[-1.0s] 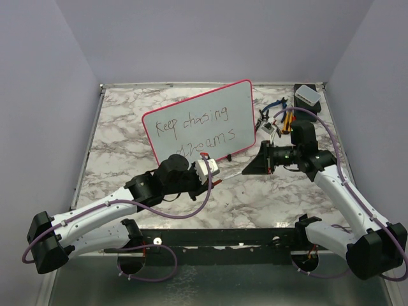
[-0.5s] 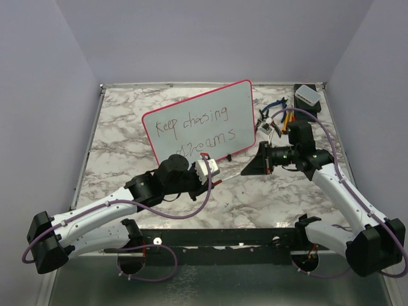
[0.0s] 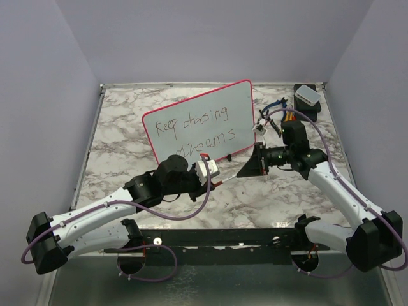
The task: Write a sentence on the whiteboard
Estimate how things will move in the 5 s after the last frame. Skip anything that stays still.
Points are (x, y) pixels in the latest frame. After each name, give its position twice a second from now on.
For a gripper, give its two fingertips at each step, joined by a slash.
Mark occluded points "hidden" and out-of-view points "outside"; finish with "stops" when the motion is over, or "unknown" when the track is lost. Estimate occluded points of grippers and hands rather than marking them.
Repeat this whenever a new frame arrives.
white marker with red cap: (230, 178) (226, 182) (222, 184) (217, 187) (213, 188) (217, 185) (233, 178) (226, 186) (220, 194) (219, 198) (219, 199)
robot's left gripper: (214, 187)/(214, 187) (211, 191)/(211, 191) (208, 193)/(208, 193) (203, 195)/(203, 195) (199, 196)/(199, 196) (203, 185)/(206, 191) (196, 161)/(210, 178) (182, 149)/(199, 159) (176, 147)/(195, 154) (161, 122)/(184, 125) (113, 109)/(138, 102)
robot's right gripper: (237, 175)/(237, 175) (230, 180)/(230, 180) (225, 183)/(225, 182) (219, 186)/(219, 185) (214, 187)/(214, 187) (219, 182)/(220, 181) (232, 177)/(234, 177) (224, 188)/(225, 188) (221, 182)/(236, 180) (252, 146)/(272, 149) (276, 128)/(300, 131)

